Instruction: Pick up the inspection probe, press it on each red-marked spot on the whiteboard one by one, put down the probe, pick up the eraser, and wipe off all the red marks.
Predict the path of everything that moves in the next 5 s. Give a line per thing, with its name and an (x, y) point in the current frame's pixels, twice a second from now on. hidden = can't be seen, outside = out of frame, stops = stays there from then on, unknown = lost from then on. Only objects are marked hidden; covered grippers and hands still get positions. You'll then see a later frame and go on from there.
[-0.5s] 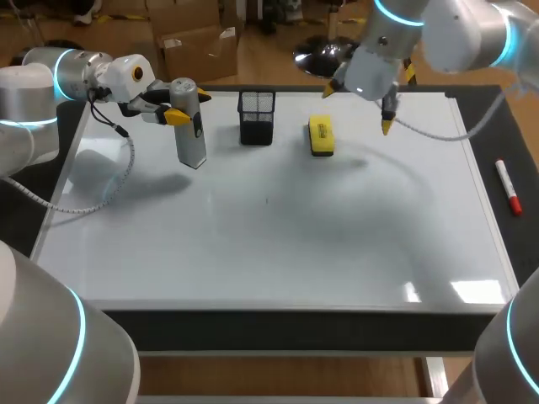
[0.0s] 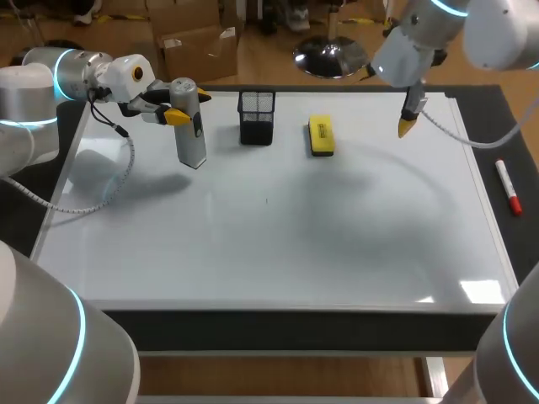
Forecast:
silver inspection probe: (188, 123) (188, 123) (188, 123) (188, 123) (187, 114) (189, 89) (199, 62) (219, 59) (238, 57) (252, 56) (256, 60)
robot's left gripper: (196, 105) (196, 105) (196, 105) (196, 105) (197, 103) (195, 66) (209, 35) (235, 24) (252, 28) (262, 32) (265, 36)
robot's right gripper: (381, 109) (399, 90) (411, 92) stops

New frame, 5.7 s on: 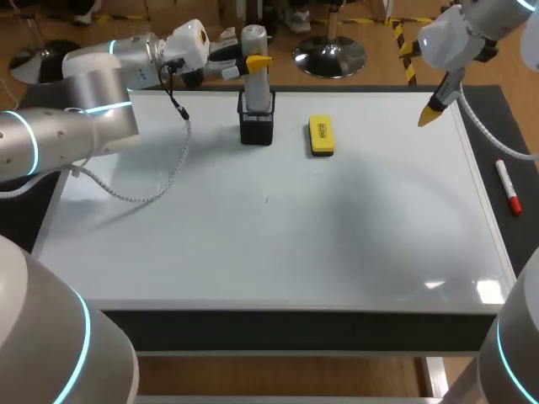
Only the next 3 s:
silver inspection probe: (256, 72) (257, 82) (257, 89) (256, 93) (255, 96) stops
robot's left gripper: (265, 49) (266, 60) (266, 66) (265, 69) (264, 73) (264, 73) (253, 73)

